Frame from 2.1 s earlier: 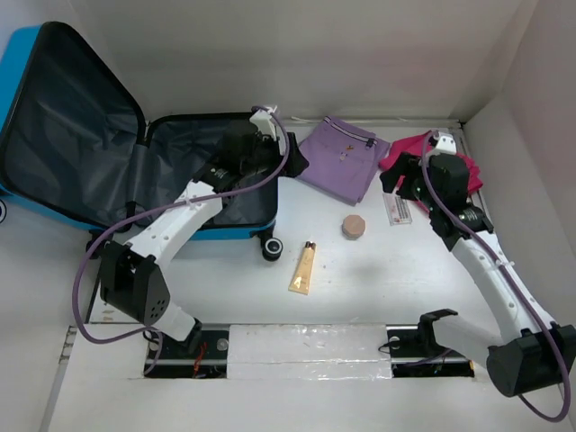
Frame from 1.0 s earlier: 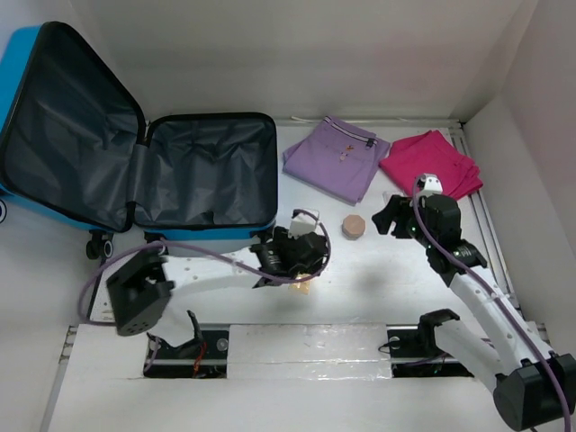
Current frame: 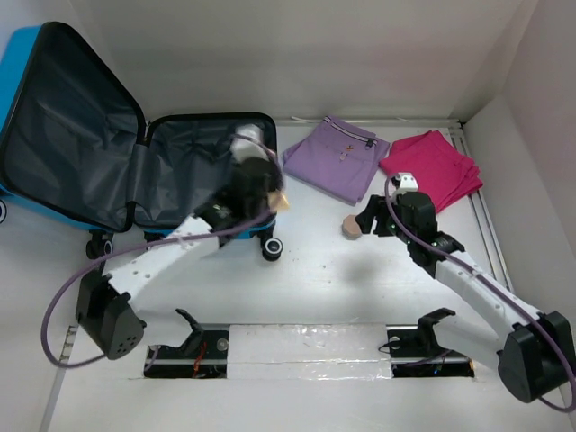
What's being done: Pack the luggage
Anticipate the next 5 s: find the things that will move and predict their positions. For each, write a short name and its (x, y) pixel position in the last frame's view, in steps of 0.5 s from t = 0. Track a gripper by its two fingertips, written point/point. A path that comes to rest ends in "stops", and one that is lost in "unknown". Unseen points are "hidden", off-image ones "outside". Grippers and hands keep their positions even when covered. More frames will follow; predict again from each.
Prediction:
gold cosmetic tube: (268, 189) hidden (206, 166) stops
small jar with beige lid: (354, 227) (353, 227) (341, 221) (331, 214) hidden (213, 214) stops
robot's left gripper: (270, 169)/(277, 168) (225, 192)/(256, 178) (241, 210)/(271, 205) (226, 207)/(252, 201) (268, 217)/(299, 216) (389, 208)/(422, 219) (385, 208)/(416, 217) (385, 209)/(398, 212) (343, 220)/(370, 227) (367, 214)/(400, 226) (364, 217)/(394, 227)
robot's right gripper: (356, 217)/(375, 216) (342, 223)/(368, 223) (339, 223)/(358, 223) (252, 171)/(274, 166) (321, 175)/(331, 175) (414, 151)/(439, 159) (387, 168)/(411, 168) (373, 182)/(395, 179) (376, 184)/(398, 180) stops

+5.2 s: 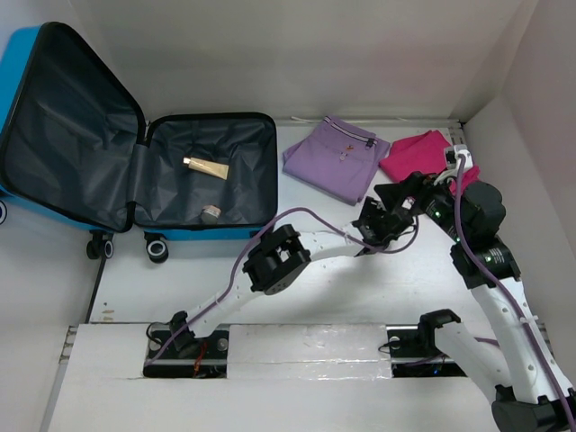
folded purple garment: (337, 159) (337, 159) (337, 159) (337, 159) (337, 159) (337, 159) (330, 157) (285, 164) (240, 171) (202, 177) (200, 178)
robot's left gripper: (368, 217)/(389, 224) (332, 221)/(349, 226) (233, 184)/(251, 177) (275, 185)/(309, 178) (329, 185)/(337, 181) (323, 192)/(333, 178) (330, 182)/(331, 180) (310, 157)/(313, 156) (208, 147)/(211, 145) (154, 183)/(163, 175) (233, 163)/(262, 151)
robot's right gripper: (377, 184)/(400, 181) (381, 182)/(405, 177) (376, 184)/(399, 180) (371, 200)/(382, 200) (382, 196)/(392, 196) (376, 204)/(387, 203) (380, 206)/(390, 204) (376, 207)/(386, 204) (366, 203)/(375, 199) (358, 205)/(371, 201) (383, 186)/(403, 196)

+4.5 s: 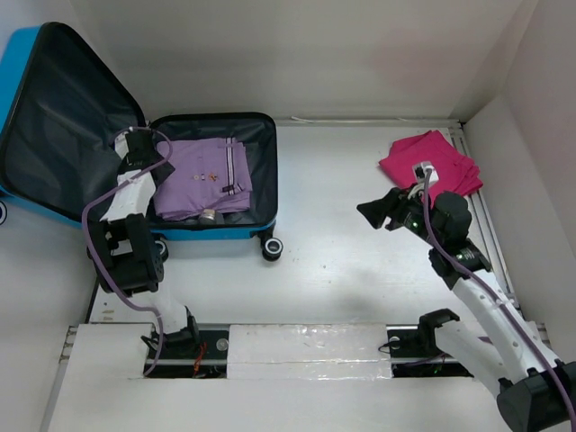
folded pink garment: (430, 170) (430, 170) (430, 170) (417, 172) (403, 182) (390, 194) (383, 201) (387, 200) (369, 191) (275, 179) (201, 172)
robot's left gripper: (151, 186)/(165, 173) (245, 170)/(274, 161) (317, 247)/(346, 255) (321, 240)/(347, 242) (331, 232)/(362, 233) (325, 218)/(353, 212) (332, 219)/(356, 213) (354, 210)/(360, 207) (346, 192)/(349, 191) (225, 139)/(228, 137) (162, 175)/(168, 169)
robot's right gripper: (358, 204)/(372, 201) (389, 185)/(409, 196) (444, 196)/(453, 212) (431, 192)/(431, 192) (416, 196)/(426, 203) (396, 212)/(396, 212) (377, 213)/(390, 217) (380, 202)/(392, 203) (378, 196)/(389, 196) (375, 203)/(386, 204) (367, 206)/(378, 207)

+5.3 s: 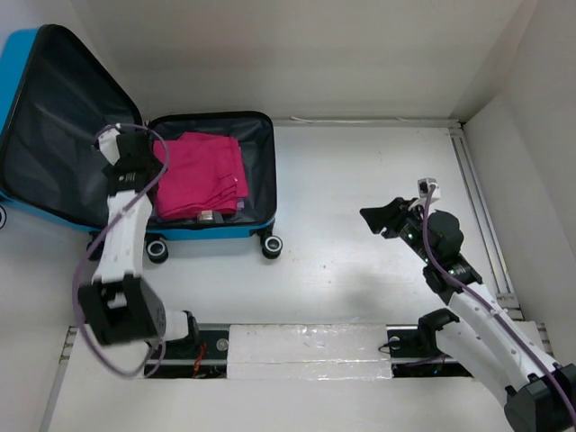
blue suitcase with fish print: (131, 154) (132, 153) (132, 152) (132, 151) (169, 149) (189, 157) (197, 168) (197, 168) (216, 173) (257, 178) (273, 177)
robot's left gripper: (136, 184)/(151, 170) (58, 237)/(73, 198) (36, 234)/(47, 204) (41, 201)/(42, 197) (141, 196)/(161, 190) (274, 220)/(296, 239) (256, 121)/(263, 122) (117, 139)/(119, 137) (122, 163)/(124, 160) (197, 211)/(199, 209) (165, 194)/(176, 176)
robot's right gripper: (361, 209)/(370, 209) (337, 220)/(340, 219) (329, 223)/(334, 221) (324, 225)/(331, 222) (319, 222)/(326, 220) (312, 214)/(320, 212) (329, 204)/(329, 204) (318, 214)/(318, 214) (307, 200)/(307, 200) (341, 167)/(343, 167) (376, 136)/(388, 139)

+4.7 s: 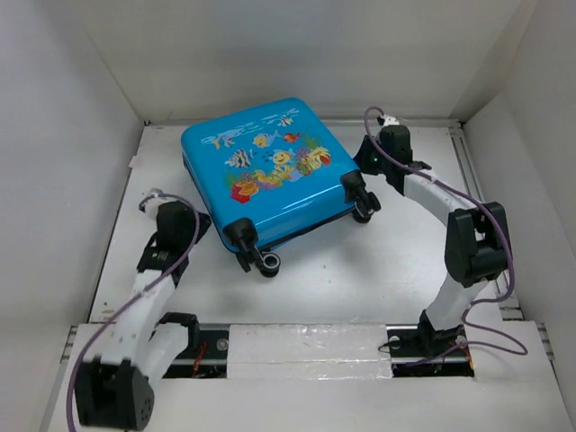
robot's left gripper: (200, 223)/(207, 215) (175, 142)/(186, 124) (167, 124)/(180, 111) (200, 146)/(204, 140) (205, 205)/(207, 202) (212, 234)/(222, 224) (191, 154)/(210, 127) (182, 176)/(198, 152) (211, 146)/(223, 138) (257, 180)/(263, 179) (238, 236)/(246, 231)
robot's right gripper: (352, 161)/(357, 162) (379, 169)/(379, 169) (338, 222)/(338, 222) (339, 198)/(339, 198) (349, 152)/(349, 152) (336, 107)/(351, 108) (377, 207)/(377, 207) (350, 175)/(350, 175) (350, 169)/(354, 169) (316, 229)/(323, 223) (310, 230)/(316, 222)

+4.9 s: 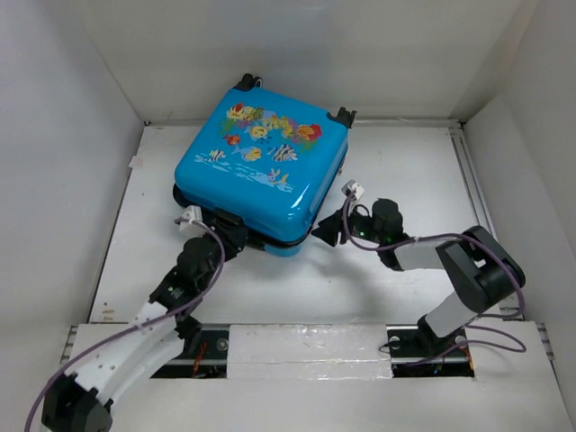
blue suitcase with fish print: (265, 170) (269, 167) (274, 164) (279, 161) (290, 176) (291, 187) (290, 187) (282, 183) (277, 180) stops
robot's left gripper: (237, 233)/(245, 228) (239, 234)/(245, 230) (243, 228)/(249, 224) (248, 222)/(255, 217) (233, 202)/(257, 188) (184, 131)/(201, 106) (197, 171)/(213, 150) (194, 205)/(205, 182) (199, 206)/(213, 185) (199, 127)/(215, 102) (190, 165)/(207, 139)
robot's right gripper: (311, 231)/(317, 223) (307, 227)/(307, 227) (295, 248)/(295, 248) (281, 248)/(281, 248) (287, 265)/(287, 265) (301, 287)/(310, 282) (371, 229)/(371, 229) (345, 186)/(345, 186) (346, 170)/(357, 171) (349, 166)/(364, 166) (364, 197)/(366, 197)

